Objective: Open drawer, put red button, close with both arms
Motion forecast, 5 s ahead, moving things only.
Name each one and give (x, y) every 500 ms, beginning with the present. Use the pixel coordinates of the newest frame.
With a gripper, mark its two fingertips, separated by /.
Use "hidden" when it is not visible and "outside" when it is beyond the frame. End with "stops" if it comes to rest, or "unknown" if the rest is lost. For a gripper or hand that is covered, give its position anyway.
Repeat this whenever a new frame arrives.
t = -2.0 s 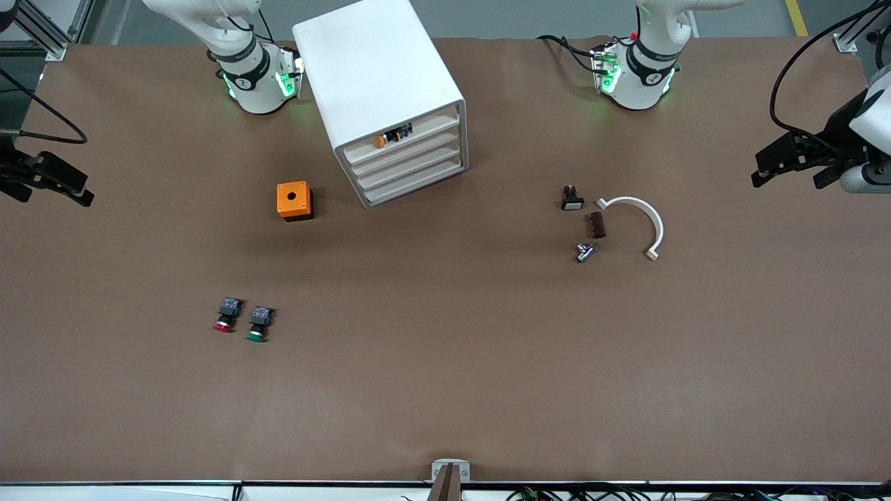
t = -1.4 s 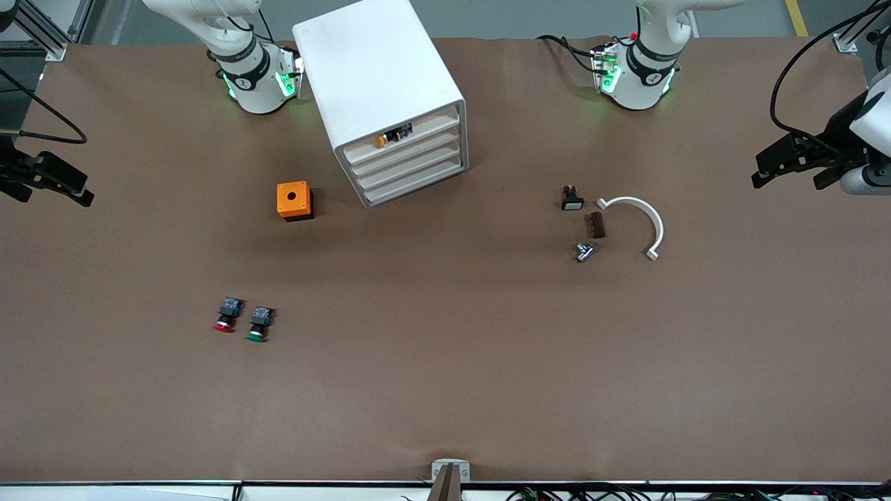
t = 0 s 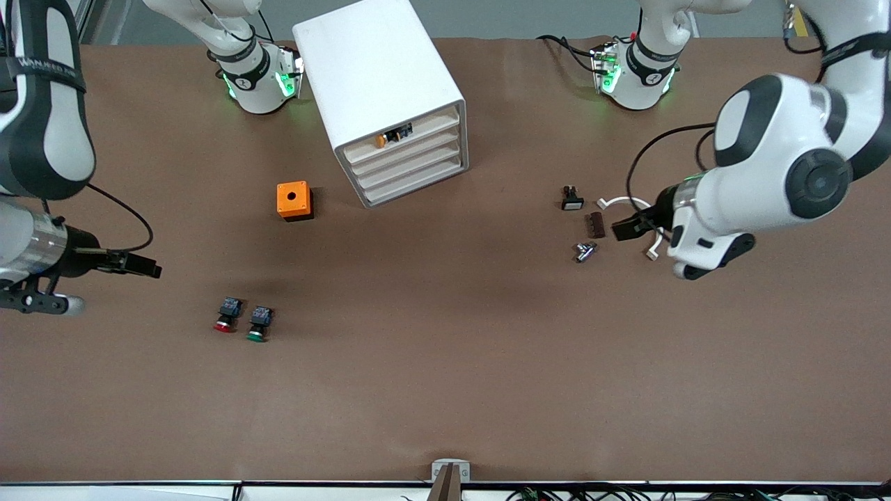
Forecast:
red push button: (228, 315) (228, 315) (228, 315) (228, 315) (228, 315) (228, 315) (225, 317) (222, 321) (223, 314) (231, 291) (257, 267)
white cabinet drawer: (386, 114) (386, 114) (386, 114) (386, 114) (386, 114) (386, 114) (386, 114) (386, 114) (388, 120) (395, 134) (402, 148)
robot's left gripper: (618, 228)/(658, 207) (546, 240)/(572, 206) (505, 221)/(518, 184) (478, 192)/(485, 161) (456, 171)/(460, 150) (448, 162)/(450, 143) (439, 149)/(441, 132) (434, 140)/(435, 132) (435, 140)/(435, 135) (441, 153)/(441, 149) (456, 183)/(456, 179)
robot's right gripper: (113, 267)/(156, 272) (153, 287)/(192, 293) (189, 299)/(224, 308) (203, 300)/(236, 309) (215, 299)/(237, 306) (220, 301)/(233, 305) (225, 302)/(239, 307) (223, 304)/(237, 309) (215, 302)/(230, 308) (223, 275)/(238, 282) (256, 241)/(271, 252)

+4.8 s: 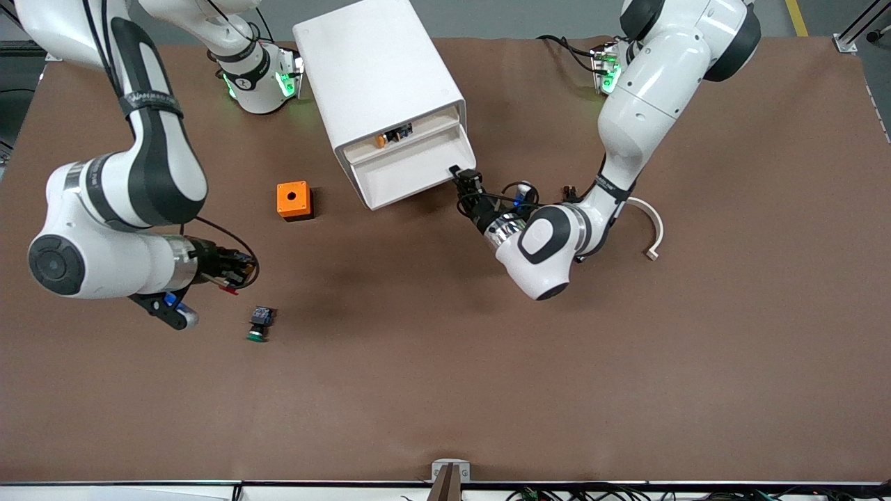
red push button: (235, 277) (291, 252) (347, 227) (400, 210) (419, 203) (421, 204) (422, 205) (422, 205) (422, 205) (422, 205) hidden
white cabinet drawer: (400, 143) (406, 156) (413, 170) stops
robot's left gripper: (451, 172)/(451, 167) (465, 195)/(465, 190) (467, 208)/(470, 186) (463, 224)/(480, 190) (483, 245)/(507, 212) (493, 276)/(520, 246) (496, 284)/(526, 257) (473, 285)/(506, 260) (449, 268)/(483, 246) (433, 252)/(468, 233) (415, 231)/(451, 216)
robot's right gripper: (238, 254)/(253, 264) (290, 224)/(304, 237) (352, 203)/(364, 218) (406, 192)/(415, 207) (426, 186)/(433, 201) (428, 186)/(437, 204) (406, 185)/(423, 221) (300, 212)/(325, 246) (196, 240)/(230, 261) (96, 246)/(139, 254) (61, 222)/(112, 226)

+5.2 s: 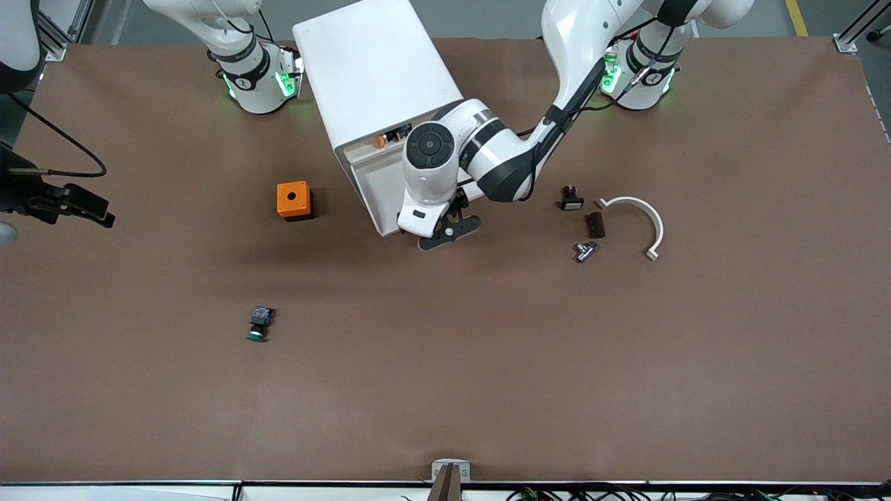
red push button: hidden (411, 186) hidden hidden hidden (397, 153) stops
white cabinet drawer: (414, 170) (404, 153) (397, 140) (391, 126) (386, 114) stops
robot's left gripper: (414, 229)/(449, 214) (404, 216)/(439, 199) (392, 201)/(425, 182) (384, 186)/(416, 167) (383, 181)/(414, 161) (399, 211)/(431, 190) (457, 232)/(497, 215) (577, 217)/(626, 209) (685, 212)/(734, 208) (719, 199)/(771, 195) (735, 185)/(790, 183)
robot's right gripper: (58, 219)/(110, 222) (49, 213)/(104, 216) (37, 209)/(94, 212) (36, 209)/(92, 212) (38, 206)/(94, 209) (27, 205)/(84, 209) stops

